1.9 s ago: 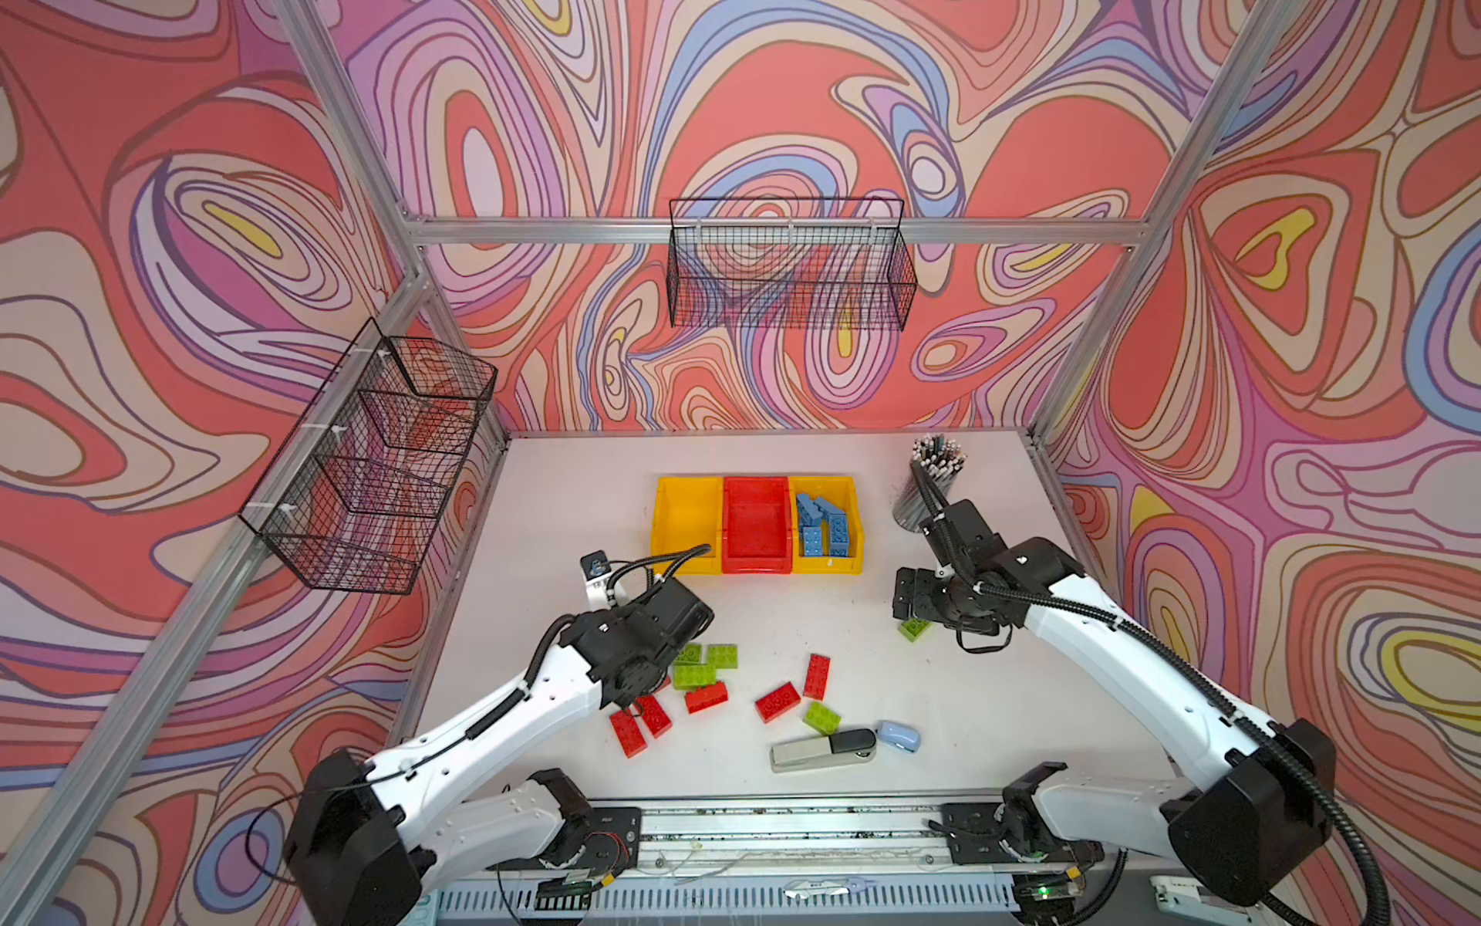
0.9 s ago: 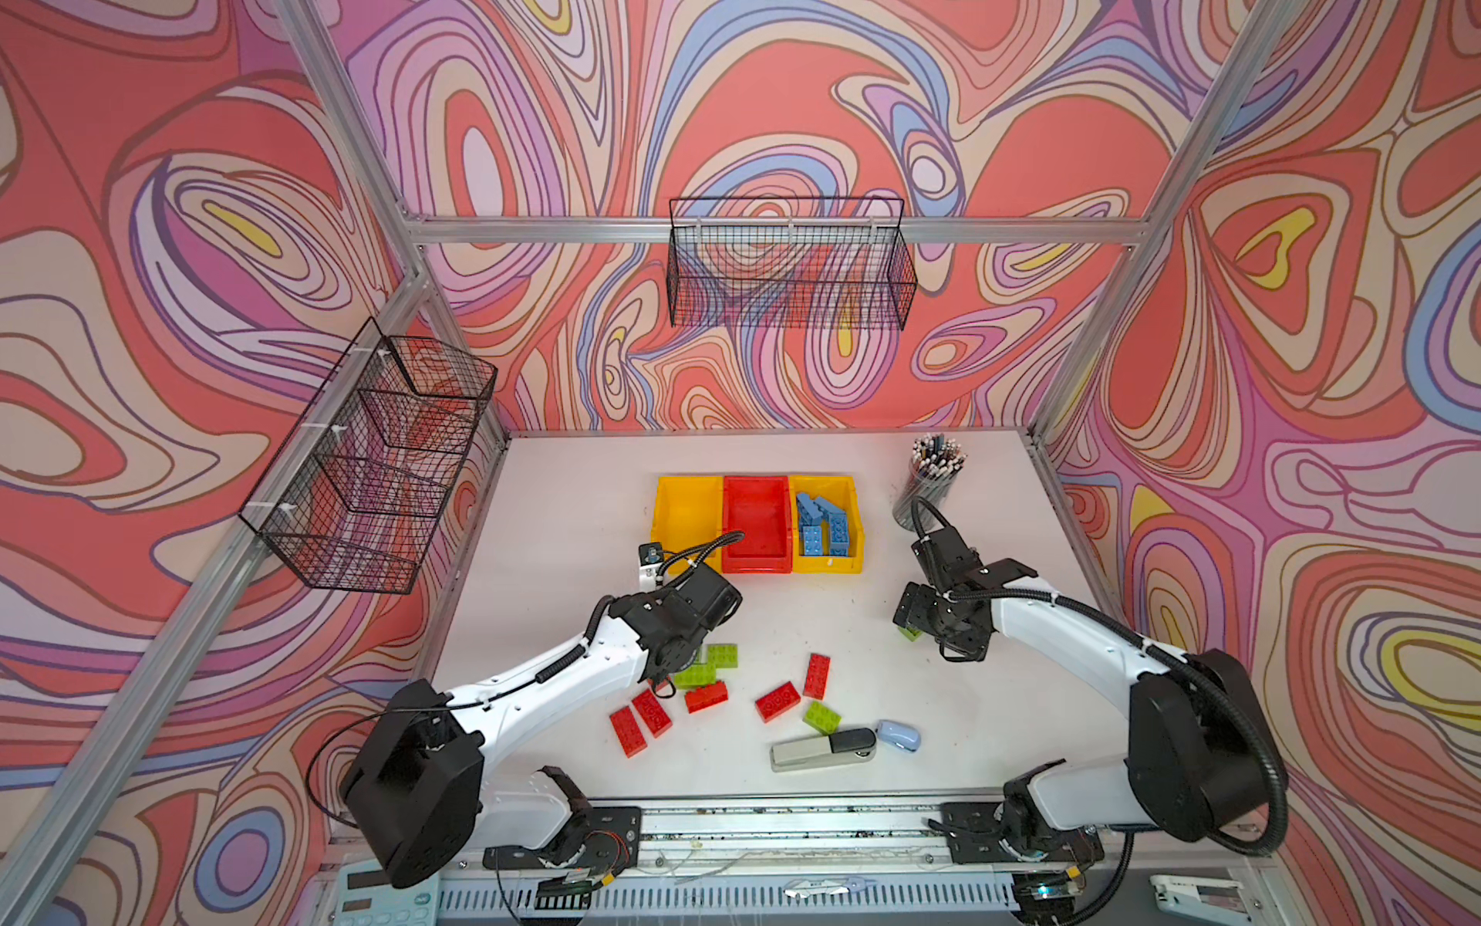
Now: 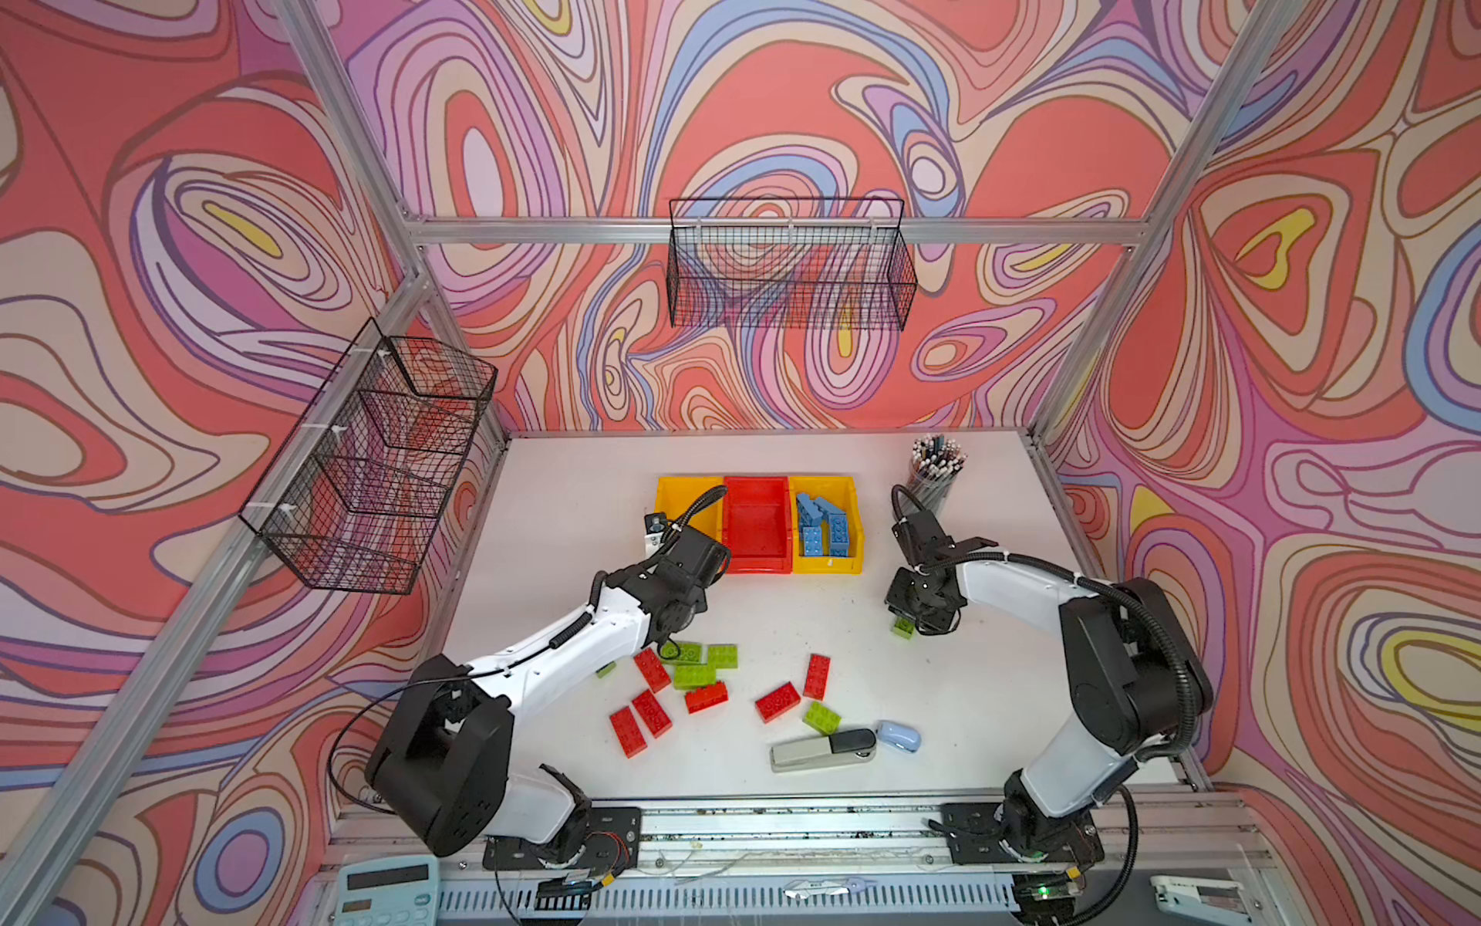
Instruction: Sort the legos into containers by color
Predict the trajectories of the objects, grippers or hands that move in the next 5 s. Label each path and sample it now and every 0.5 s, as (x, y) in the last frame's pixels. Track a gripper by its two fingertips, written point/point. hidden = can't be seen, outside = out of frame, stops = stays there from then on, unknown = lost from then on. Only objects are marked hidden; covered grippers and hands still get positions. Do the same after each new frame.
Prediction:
green lego brick: (905, 625) (845, 530) (773, 516) (765, 528) hidden (761, 532) (761, 532) (761, 532) (761, 532) hidden (761, 532)
robot's left gripper: (656, 588)/(681, 584) (634, 595)/(679, 585) (605, 613)/(663, 595) (590, 632)/(647, 610) (580, 676)/(635, 646) (569, 692)/(623, 656) (566, 692)/(622, 658) (575, 686)/(634, 658) (577, 683)/(636, 657) (586, 679)/(645, 655) (624, 637)/(677, 618)
robot's right gripper: (899, 611)/(914, 619) (838, 515)/(851, 520) (762, 505)/(775, 508) (734, 502)/(768, 509) (722, 569)/(760, 566) (722, 638)/(765, 629) (695, 658)/(739, 652) (707, 654)/(750, 652) (710, 655)/(742, 654) (726, 603)/(750, 604) (762, 506)/(785, 506)

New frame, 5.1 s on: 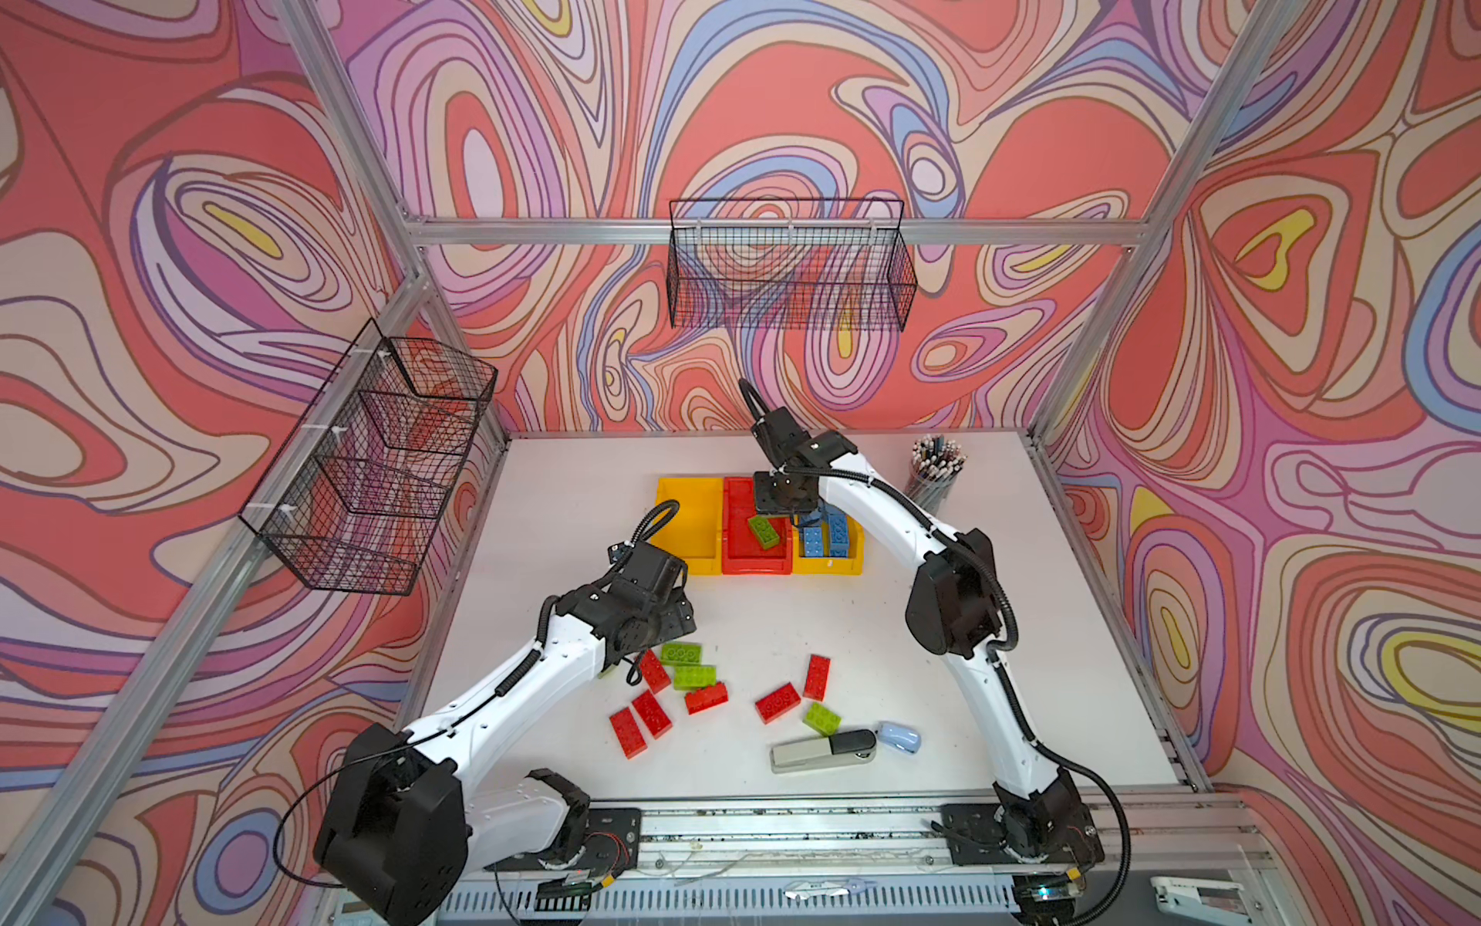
long green lego brick: (680, 653) (680, 653) (680, 653) (683, 654) (685, 655) (688, 655) (691, 655) (692, 655) hidden (722, 604) (733, 605)
robot's left gripper: (628, 632)/(680, 613) (635, 625)/(688, 610) (644, 639)/(695, 628) (656, 642)/(699, 637) (649, 647)/(691, 642) (650, 630)/(694, 625) (674, 642)/(715, 644) (673, 649)/(710, 650) (673, 638)/(712, 638) (694, 618)/(730, 617) (732, 610)/(763, 609)
robot's right gripper: (760, 505)/(782, 505) (741, 508)/(786, 507) (760, 513)/(811, 515) (801, 543)/(856, 550) (813, 549)/(868, 558) (812, 551)/(867, 559) (821, 556)/(878, 564) (832, 567)/(890, 577) (830, 565)/(887, 573) (825, 564)/(882, 571) (815, 611)/(859, 622)

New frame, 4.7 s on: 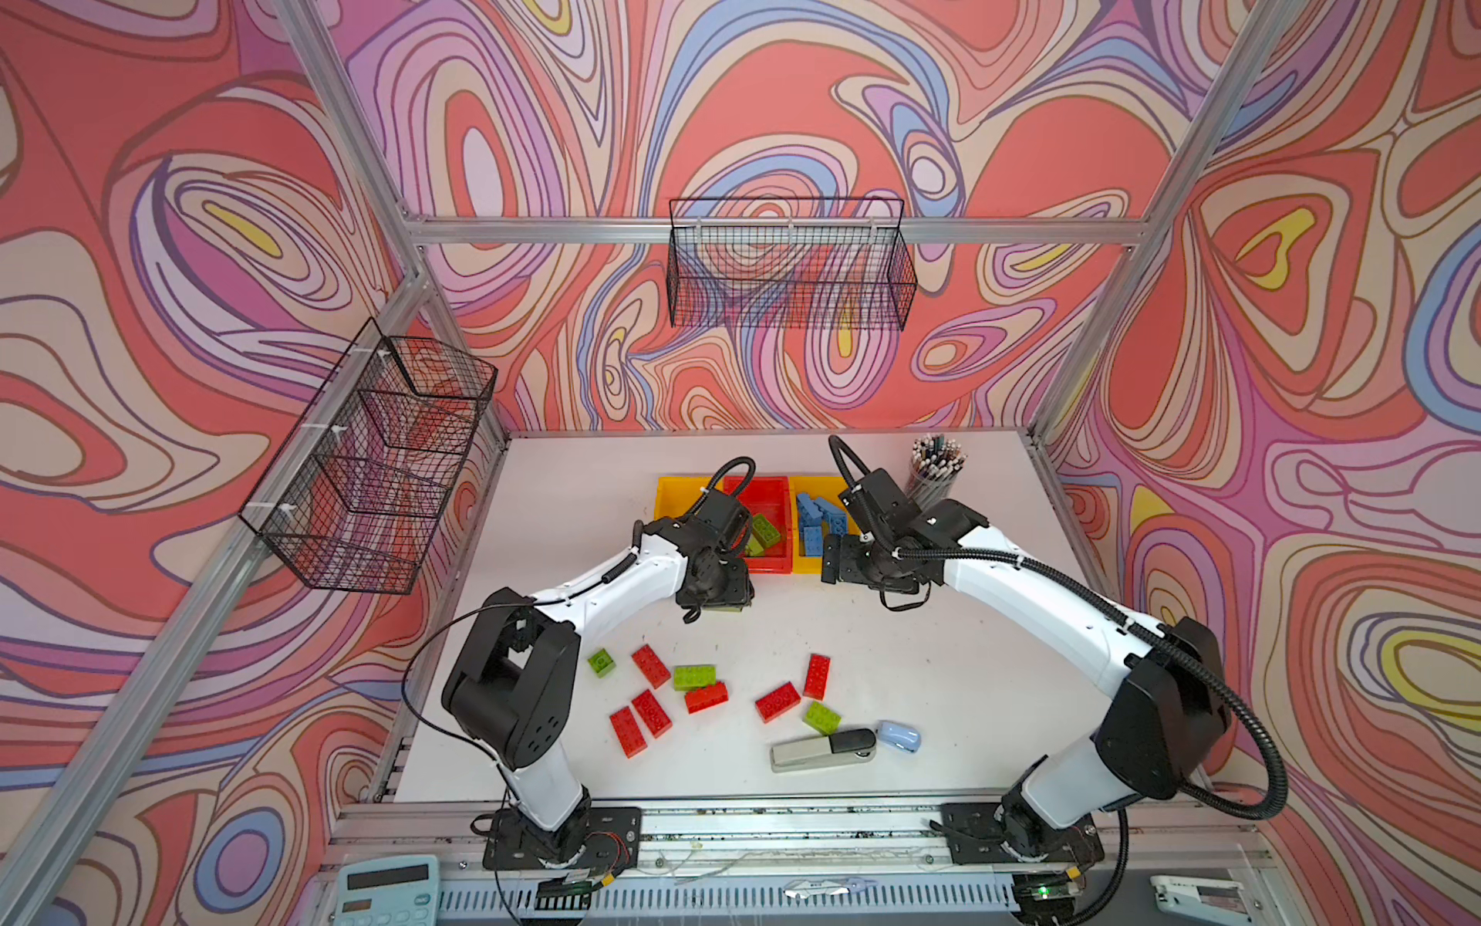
long green lego brick: (722, 604) (740, 605) (758, 606) (773, 607) (773, 609) (773, 610) (773, 611) (773, 611) hidden (784, 613) hidden
robot's left gripper: (711, 598)/(744, 596) (744, 620)/(775, 623) (764, 595)/(795, 595) (767, 596)/(798, 593) (765, 600)/(795, 597) (766, 606)/(795, 601) (743, 608)/(772, 602) (675, 649)/(705, 640) (649, 636)/(683, 629) stops
robot's right gripper: (824, 569)/(878, 577) (802, 614)/(843, 627) (796, 619)/(832, 634) (794, 606)/(825, 623) (789, 608)/(819, 625) (787, 615)/(815, 632) (779, 609)/(814, 619) (734, 595)/(779, 595) (752, 607)/(801, 602) (752, 599)/(803, 594) (758, 615)/(808, 609)

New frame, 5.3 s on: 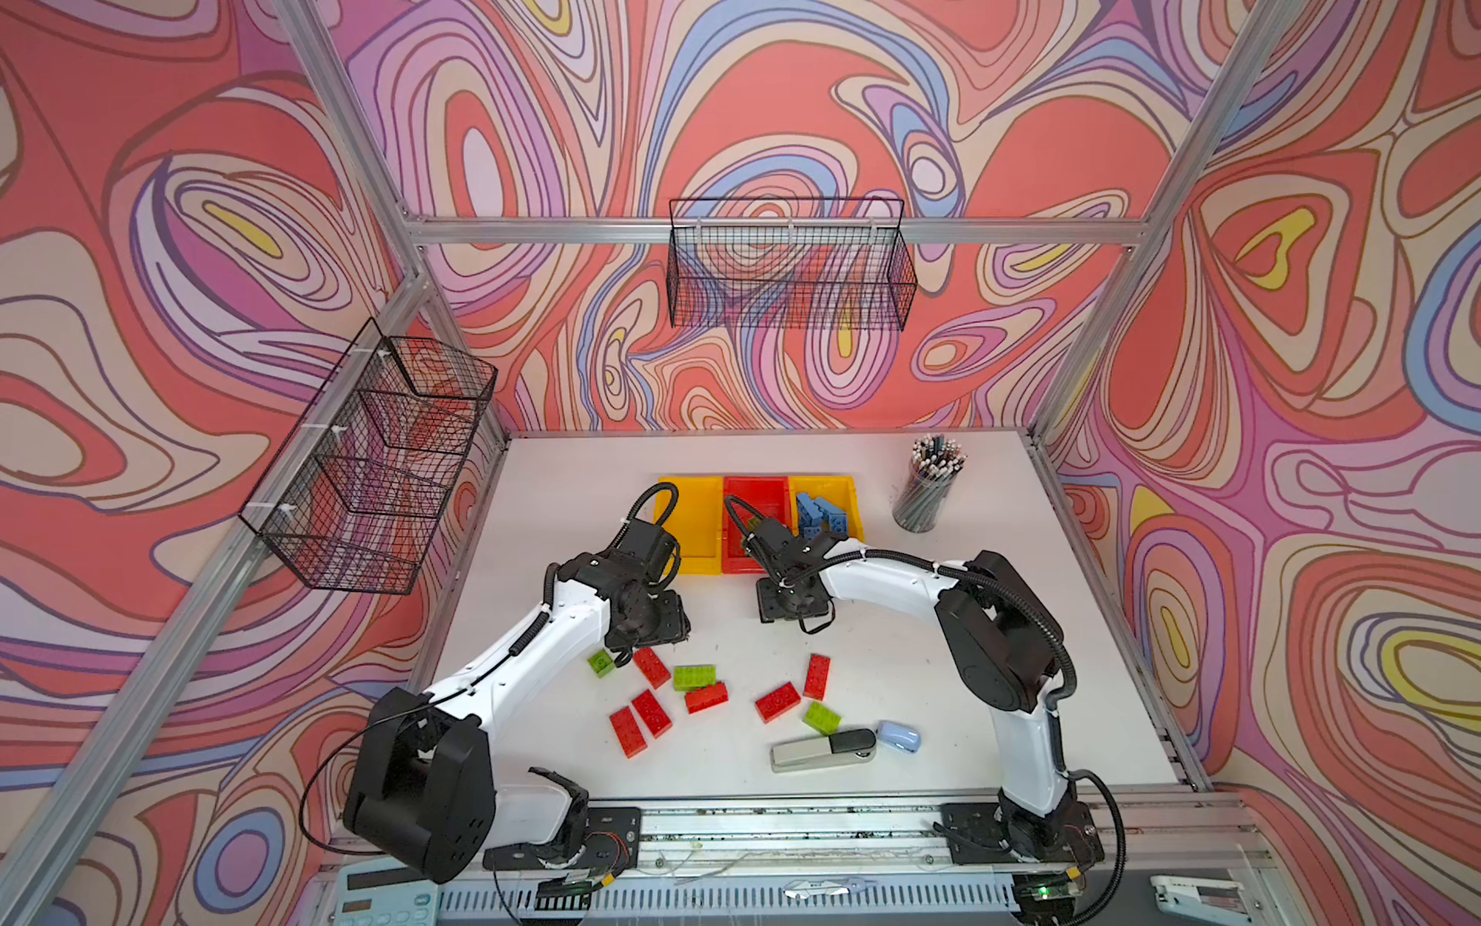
robot's left gripper: (641, 637)/(678, 630) (628, 622)/(672, 612) (612, 623)/(656, 610) (590, 654)/(628, 635) (579, 687)/(609, 663) (585, 684)/(606, 666) (596, 654)/(605, 648) (651, 546)/(660, 542) (718, 508)/(727, 507) (750, 493)/(759, 492) (736, 502)/(775, 499)
robot's right gripper: (767, 611)/(799, 607) (728, 529)/(761, 526) (742, 511)/(777, 510) (734, 496)/(780, 493) (752, 497)/(802, 492) (764, 503)/(813, 495) (782, 502)/(831, 494) (808, 511)/(862, 508) (845, 507)/(902, 509) (873, 514)/(932, 518) (880, 516)/(940, 522)

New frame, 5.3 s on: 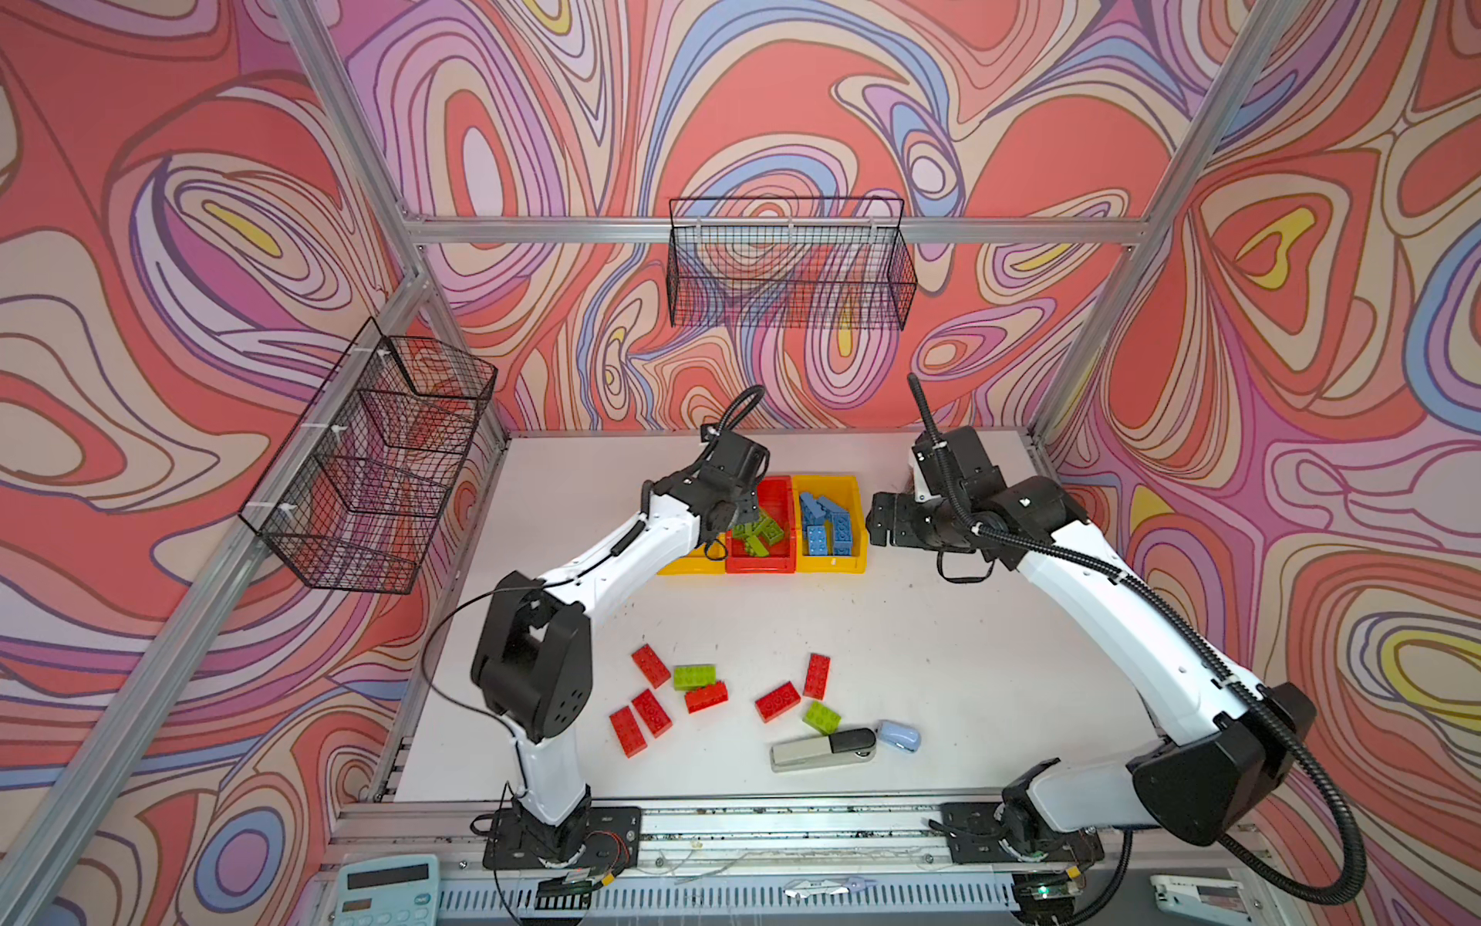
robot's left gripper: (702, 501)/(742, 497) (582, 632)/(622, 617) (566, 695)/(600, 671) (567, 710)/(598, 682) (564, 710)/(595, 682) (561, 709)/(592, 681) (564, 711)/(594, 684) (565, 707)/(594, 679) (554, 717)/(585, 685) (560, 745)/(590, 712) (566, 748)/(595, 714)
robot's right gripper: (867, 523)/(925, 529) (760, 593)/(810, 587) (689, 669)/(743, 656) (671, 682)/(724, 671) (679, 678)/(722, 670) (696, 664)/(729, 658) (730, 609)/(762, 606) (752, 512)/(783, 511) (743, 512)/(788, 506) (730, 540)/(766, 536) (656, 629)/(688, 618)

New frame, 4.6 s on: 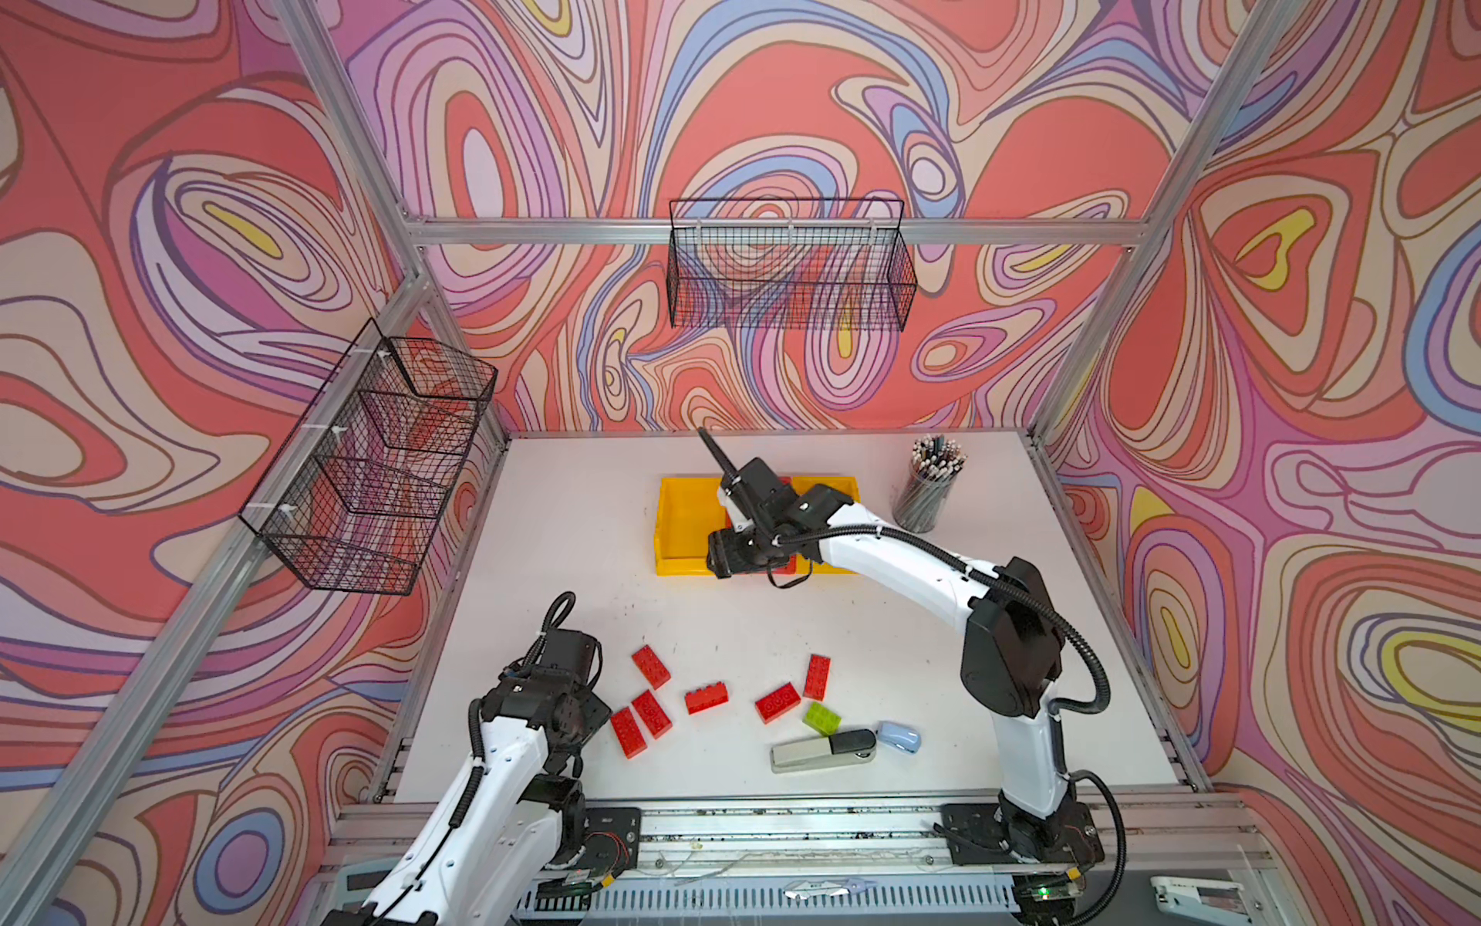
red lego brick: (650, 667) (650, 667) (650, 667) (656, 655) (672, 627) (687, 598) (697, 581) hidden (696, 542) stops
robot's left gripper: (561, 750)/(591, 716) (567, 749)/(596, 715) (571, 752)/(600, 719) (572, 750)/(600, 716) (571, 750)/(598, 715) (566, 748)/(594, 714) (567, 723)/(596, 690) (569, 719)/(598, 687) (579, 701)/(610, 671) (588, 711)/(622, 684) (584, 735)/(619, 707)
robot's right gripper: (709, 564)/(742, 558) (652, 643)/(684, 631) (638, 667)/(670, 654) (637, 669)/(669, 655) (655, 663)/(676, 652) (686, 626)/(700, 620) (693, 523)/(707, 520) (695, 518)/(712, 515) (681, 507)/(721, 501) (770, 580)/(813, 576) (813, 698)/(853, 684)

